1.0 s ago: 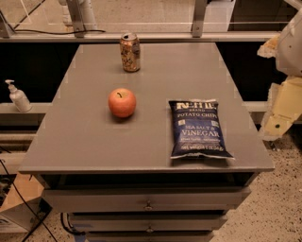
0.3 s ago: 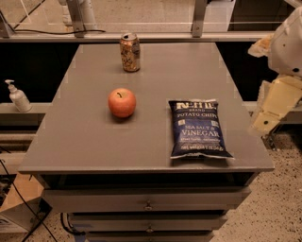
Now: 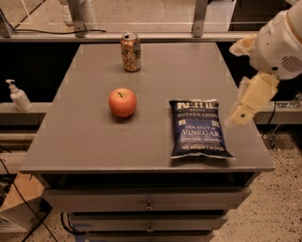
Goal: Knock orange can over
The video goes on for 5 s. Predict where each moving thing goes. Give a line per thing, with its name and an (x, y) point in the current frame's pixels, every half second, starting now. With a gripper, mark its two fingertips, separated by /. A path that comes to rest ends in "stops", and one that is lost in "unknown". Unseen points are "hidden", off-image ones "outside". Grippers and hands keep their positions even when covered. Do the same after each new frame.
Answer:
robot gripper: (230, 124)/(231, 50) (221, 120)/(224, 48) (203, 109)/(213, 42) (188, 92)/(201, 30) (173, 75)/(190, 18) (163, 73)/(183, 21) (143, 67)/(167, 21) (130, 64)/(155, 25) (118, 63)/(144, 31) (118, 61)/(138, 37) (118, 59)/(133, 43)

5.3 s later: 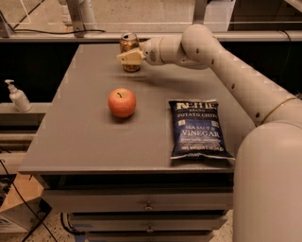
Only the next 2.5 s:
orange can: (130, 52) (140, 53) (150, 53) (163, 59) (173, 70) (175, 76)
robot gripper: (118, 58)/(129, 46) (130, 59)/(140, 45) (142, 60)/(151, 43) (157, 68)/(162, 49) (170, 80)/(172, 63) (173, 86)/(175, 69)

